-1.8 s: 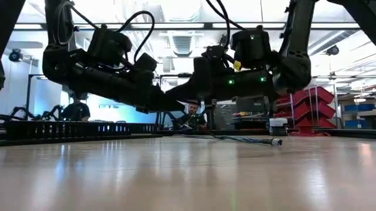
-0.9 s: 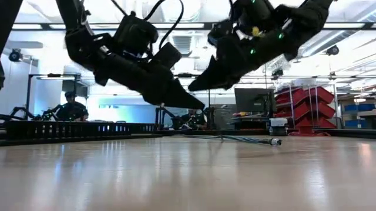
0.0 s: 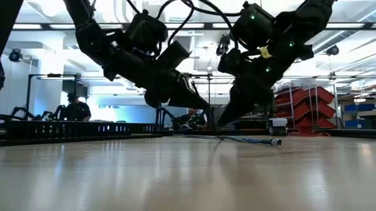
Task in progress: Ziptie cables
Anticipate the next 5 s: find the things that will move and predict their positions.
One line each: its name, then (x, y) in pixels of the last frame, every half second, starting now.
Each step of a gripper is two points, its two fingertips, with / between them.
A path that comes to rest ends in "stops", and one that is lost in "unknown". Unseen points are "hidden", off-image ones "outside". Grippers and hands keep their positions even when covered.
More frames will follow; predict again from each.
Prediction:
black zip tie: (211, 113) (211, 115) (212, 116) (207, 127) (206, 130) (206, 130) (206, 130) (206, 130) (207, 130) (208, 130) (210, 127)
left gripper: (210, 105)/(209, 108) (210, 108)/(209, 111) (212, 107)/(210, 110) (207, 116)/(204, 119) (206, 121)/(203, 124) (206, 121)/(203, 124) (206, 121)/(203, 124) (206, 122)/(203, 124) (206, 122)/(204, 124) (206, 122)/(204, 125) (208, 115)/(205, 118)
right gripper: (216, 124)/(220, 126) (233, 122)/(238, 124) (231, 135)/(237, 135) (223, 131)/(228, 132) (218, 125)/(222, 127) (217, 118)/(221, 120) (226, 129)/(232, 132) (228, 133)/(235, 136) (226, 133)/(232, 135) (222, 130)/(228, 132) (217, 117)/(221, 120)

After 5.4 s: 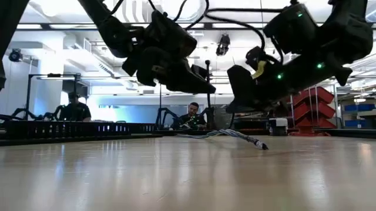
multicolored wire bundle: (228, 134) (225, 138) (219, 136) (215, 132) (212, 130) (212, 130) (213, 130) (211, 128) (206, 127) stops
black zip tie: (216, 114) (219, 111) (215, 107) (213, 103) (211, 101) (211, 102) (211, 102) (211, 100) (208, 96) (208, 94) (209, 93)
left gripper: (216, 89)/(214, 93) (220, 92)/(218, 96) (216, 92)/(214, 95) (212, 92)/(210, 95) (209, 92)/(207, 95) (210, 92)/(208, 95) (211, 93)/(209, 96) (211, 92)/(208, 95) (210, 92)/(208, 95) (209, 90)/(207, 93) (207, 88)/(206, 91)
right gripper: (226, 110)/(229, 113) (221, 113)/(224, 115) (213, 107)/(216, 110) (210, 102)/(213, 105) (208, 98)/(211, 101) (208, 98)/(211, 101) (208, 98)/(210, 101) (207, 92)/(209, 95) (201, 82)/(203, 86) (203, 82)/(205, 85) (204, 81)/(207, 85)

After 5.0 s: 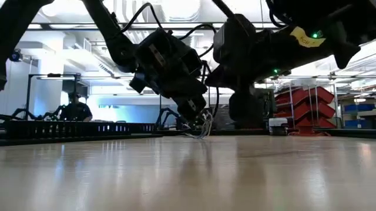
multicolored wire bundle: (206, 126) (207, 124) (209, 122) (211, 118) (213, 119) (216, 122) stops
black zip tie: (209, 93) (211, 91) (213, 88) (214, 87) (215, 87) stops
left gripper: (207, 88)/(206, 91) (209, 84)/(207, 87) (210, 79)/(209, 83) (211, 76)/(209, 79) (213, 77)/(211, 80) (213, 78)/(211, 81) (213, 77)/(211, 81) (213, 77)/(212, 80) (214, 75)/(213, 79) (215, 73)/(213, 77) (216, 71)/(214, 74)
right gripper: (204, 81)/(207, 85) (208, 81)/(210, 84) stops

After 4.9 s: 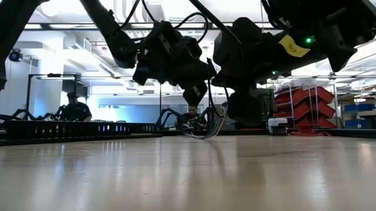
multicolored wire bundle: (218, 124) (216, 121) (216, 117) (213, 120) (210, 126) (192, 137) (183, 139) stops
black zip tie: (218, 89) (216, 84) (217, 84) (215, 88) (213, 94) (205, 102) (196, 110) stops
left gripper: (216, 71)/(214, 74) (216, 70)/(214, 73) (216, 69)/(214, 72) (212, 72)/(211, 75) (209, 80)/(206, 83) (203, 87)/(200, 91) (199, 96)/(196, 98) stops
right gripper: (211, 81)/(213, 85) (207, 74)/(210, 77) (206, 62)/(209, 66) (204, 64)/(207, 68) (201, 69)/(205, 74) (206, 62)/(209, 69) (198, 80)/(203, 84) (192, 88)/(196, 93) (191, 86)/(195, 91) (191, 81)/(195, 86) (193, 84)/(197, 89)

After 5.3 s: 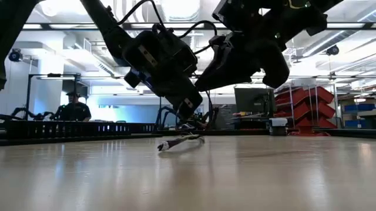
multicolored wire bundle: (181, 140) (186, 142) (186, 142) (197, 139) (205, 138) (211, 136) (221, 131) (217, 129) (198, 130) (188, 130) (187, 130)
black zip tie: (194, 110) (194, 111) (200, 114) (207, 111) (211, 109) (214, 110) (218, 109) (215, 103) (205, 96) (198, 95) (197, 96)
left gripper: (199, 97)/(196, 100) (197, 97)/(194, 101) (182, 91)/(169, 105) (188, 82)/(181, 93) (199, 77)/(198, 86) (210, 80)/(210, 88) (210, 83)/(209, 87) (209, 75)/(207, 78) (207, 61)/(205, 64) (206, 51)/(205, 54) (205, 48)/(203, 52)
right gripper: (194, 86)/(197, 90) (192, 85)/(195, 89) (199, 91)/(203, 95) (204, 91)/(207, 95) (208, 92)/(211, 95) (208, 92)/(211, 96) (208, 92)/(211, 95) (209, 86)/(212, 89) (207, 74)/(210, 77) (198, 66)/(201, 69) (195, 67)/(198, 71)

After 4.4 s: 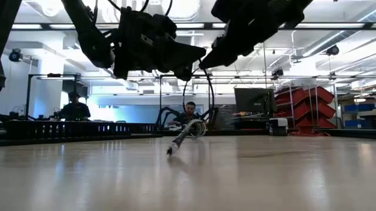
multicolored wire bundle: (188, 130) (187, 130) (185, 130) (183, 131) (190, 133) (194, 141) (195, 142) (186, 144) (172, 146) (163, 146) (155, 146)
black zip tie: (198, 95) (197, 96) (196, 96) (196, 98) (203, 104) (202, 115) (204, 117) (205, 117) (206, 116) (201, 114) (196, 112)
left gripper: (206, 51)/(205, 55) (205, 49)/(204, 52) (203, 48)/(202, 51) (198, 52)/(198, 56) (191, 63)/(194, 71) (196, 81)/(199, 89) (210, 117)/(201, 123) (186, 133)/(170, 140) (140, 125)/(126, 134) (167, 100)/(159, 110) (193, 76)/(191, 87)
right gripper: (199, 66)/(201, 69) (195, 67)/(198, 71) (193, 68)/(195, 72) (194, 72)/(197, 75) (200, 84)/(203, 87) (200, 97)/(203, 100) (202, 98)/(205, 101) (202, 98)/(205, 101) (202, 97)/(205, 99) (199, 94)/(202, 97) (195, 92)/(198, 95)

